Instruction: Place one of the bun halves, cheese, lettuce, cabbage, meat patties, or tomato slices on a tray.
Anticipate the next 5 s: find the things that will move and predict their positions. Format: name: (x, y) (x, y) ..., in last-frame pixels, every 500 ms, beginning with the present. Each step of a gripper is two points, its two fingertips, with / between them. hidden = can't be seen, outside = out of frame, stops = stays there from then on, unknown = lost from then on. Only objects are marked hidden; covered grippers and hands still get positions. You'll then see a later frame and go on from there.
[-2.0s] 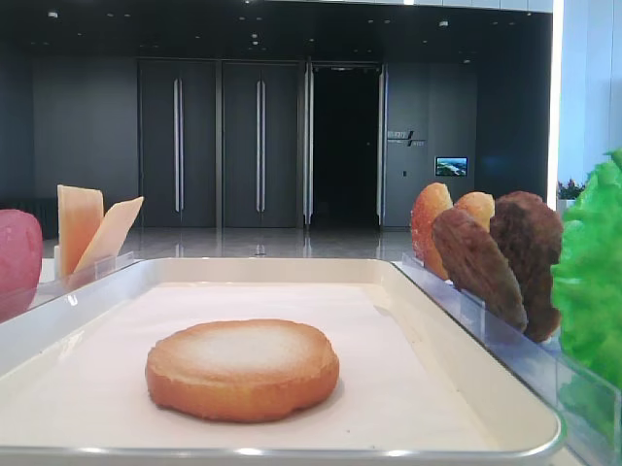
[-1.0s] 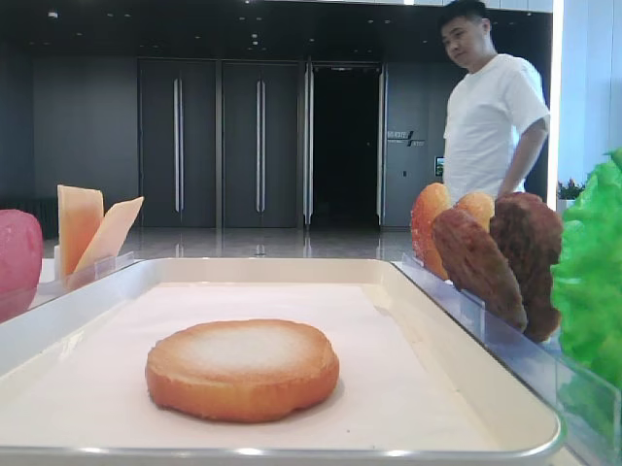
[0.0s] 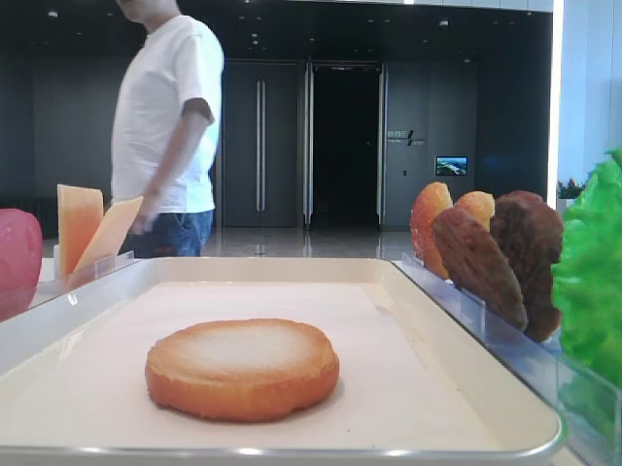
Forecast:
green lettuce leaf: (606, 272) (606, 272) (606, 272) (606, 272) (606, 272) (606, 272) (606, 271) (605, 263) (501, 132) (198, 65) (111, 147)
robot's right gripper: outside outside outside outside outside (597, 152)/outside outside outside outside outside (165, 42)/(173, 51)

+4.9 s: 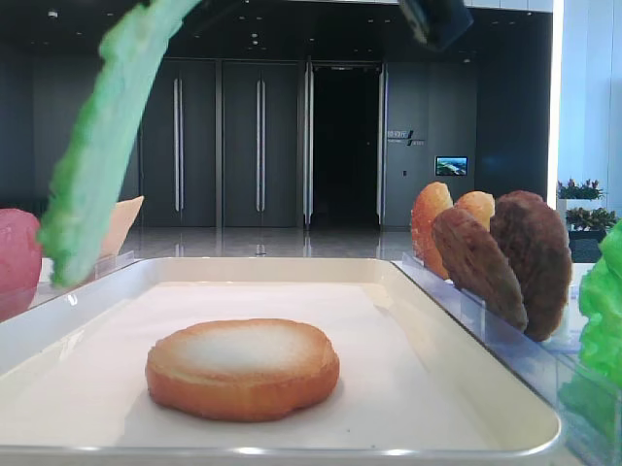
green lettuce leaf: (109, 136) (119, 183) (130, 230) (162, 260) (202, 286) (238, 321) (248, 347) stops
robot's right gripper: (161, 15)/(169, 25) (177, 88)/(184, 96) (173, 139)/(179, 147) (202, 166)/(208, 172) (230, 190)/(236, 195) (284, 229)/(318, 253) (323, 161)/(396, 205) outside outside stops

